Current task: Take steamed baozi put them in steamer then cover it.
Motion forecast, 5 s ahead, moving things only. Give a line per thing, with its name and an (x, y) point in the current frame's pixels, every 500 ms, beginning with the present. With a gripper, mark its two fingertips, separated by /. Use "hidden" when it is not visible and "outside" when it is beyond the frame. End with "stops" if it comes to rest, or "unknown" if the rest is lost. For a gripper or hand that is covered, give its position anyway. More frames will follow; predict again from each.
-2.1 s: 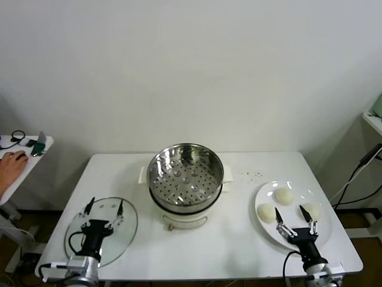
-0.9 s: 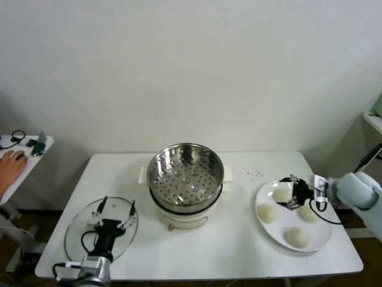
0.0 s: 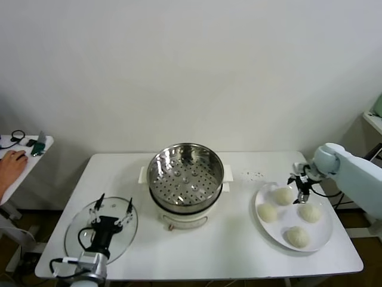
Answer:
white baozi: (284, 196) (284, 196) (284, 196) (277, 173) (244, 145) (210, 148) (185, 161) (184, 166) stops
robot's left gripper: (104, 195)/(130, 199) (103, 196)/(129, 199) (102, 196)/(129, 200) (103, 197)/(129, 201) (104, 198)/(130, 202) (102, 198)/(128, 202) (102, 199)/(128, 204) stops
robot's right gripper: (289, 186)/(294, 205) (283, 187)/(289, 206) (283, 189)/(288, 205) (272, 166)/(280, 182) (238, 136)/(252, 150) (196, 143)/(215, 148) (176, 162)/(195, 163) (177, 166)/(196, 167) (178, 165)/(199, 167) (197, 145)/(219, 153) (255, 155)/(268, 176)

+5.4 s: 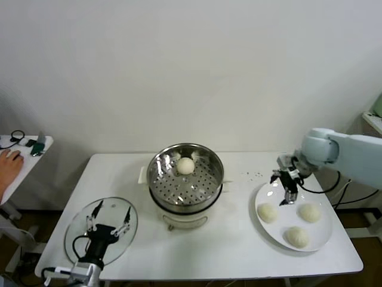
white baozi: (267, 212) (267, 212) (267, 212) (267, 211) (268, 200) (264, 172) (225, 152) (190, 159) (173, 176) (168, 184) (168, 184)
robot's right gripper: (273, 185)/(281, 207) (275, 200)/(281, 221) (270, 202)/(275, 223) (266, 204)/(271, 222) (269, 201)/(273, 218) (263, 164)/(267, 180) (224, 142)/(227, 158) (185, 155)/(188, 172) (170, 170)/(174, 186) (168, 173)/(173, 192) (196, 162)/(203, 181)

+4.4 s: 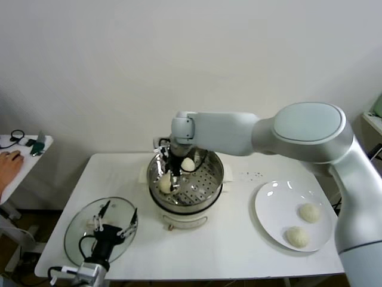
white baozi: (297, 237) (297, 237) (297, 237) (297, 237) (297, 237) (297, 237) (297, 236) (295, 233) (283, 196) (248, 164) (220, 171)
robot's left gripper: (110, 202)/(136, 209) (109, 205)/(135, 211) (106, 205)/(133, 211) (104, 207)/(130, 213) (103, 210)/(129, 216) (103, 211)/(129, 216) (103, 211)/(130, 217) (103, 212)/(129, 217) (105, 211)/(132, 216) (108, 206)/(134, 212) (104, 204)/(131, 210)
robot's right gripper: (168, 172)/(173, 192) (186, 165)/(192, 184) (243, 171)/(251, 193) (280, 205)/(290, 228) (292, 222)/(303, 246) (296, 226)/(307, 249) (296, 228)/(305, 248) (294, 226)/(303, 246) (281, 190)/(294, 207) (243, 156)/(261, 169) (196, 164)/(216, 168)

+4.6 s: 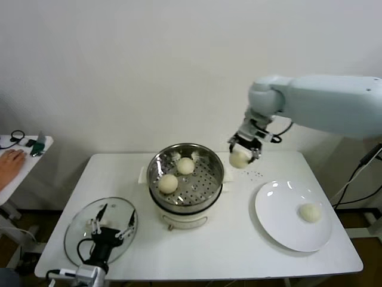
white baozi: (240, 158) (215, 174) (189, 190) (188, 195) stops
robot's right gripper: (233, 154)/(251, 165) (191, 169)/(211, 171) (181, 190)/(202, 189) (180, 197)/(204, 194) (186, 182)/(210, 182) (237, 161)/(257, 176) (293, 183)/(304, 206) (316, 204)/(324, 227) (316, 204)/(323, 225) (309, 204)/(316, 224) (309, 203)/(315, 220)

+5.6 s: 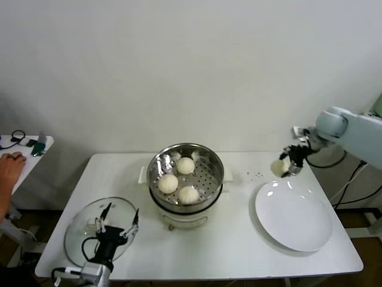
white baozi: (280, 167) (244, 155) (215, 160) (205, 168) (203, 177) stops
robot's left gripper: (110, 205)/(136, 210) (115, 201)/(141, 207) (112, 198)/(139, 204) (108, 194)/(135, 200) (108, 194)/(135, 199) (108, 195)/(134, 200) (106, 195)/(132, 201) (107, 196)/(134, 203) (99, 192)/(126, 202) (100, 201)/(112, 219) (103, 212)/(108, 228)
robot's right gripper: (281, 163)/(285, 180) (241, 143)/(243, 159) (214, 152)/(216, 168) (203, 162)/(207, 177) (203, 167)/(207, 185) (204, 160)/(209, 178) (213, 136)/(214, 156) (228, 129)/(218, 149) (246, 142)/(229, 156) (299, 157)/(276, 163) (312, 185)/(287, 188)

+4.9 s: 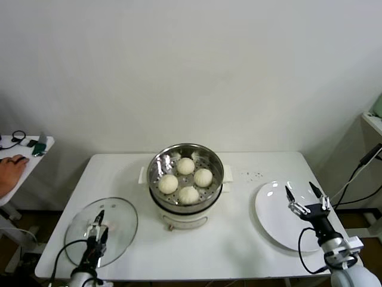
round glass lid: (101, 232) (101, 232) (101, 232) (102, 228) (101, 227) (91, 220) (87, 202) (120, 184) (149, 176) (176, 170) (186, 173)
robot's left gripper: (103, 211)/(108, 228) (99, 213)/(103, 229) (97, 205)/(102, 220) (99, 205)/(103, 214) (101, 209)/(102, 210) (94, 201)/(95, 202) (82, 184)/(83, 186) (113, 165)/(113, 166) (151, 150)/(151, 152) (174, 149)/(174, 151) (186, 152)/(187, 153)
robot's right gripper: (312, 183)/(287, 186) (308, 192)/(283, 196) (302, 196)/(278, 200) (300, 198)/(276, 203) (298, 198)/(274, 203) (298, 196)/(274, 201) (298, 191)/(274, 197) (293, 186)/(271, 192) (294, 185)/(272, 191) (302, 188)/(280, 193) (308, 190)/(285, 195)

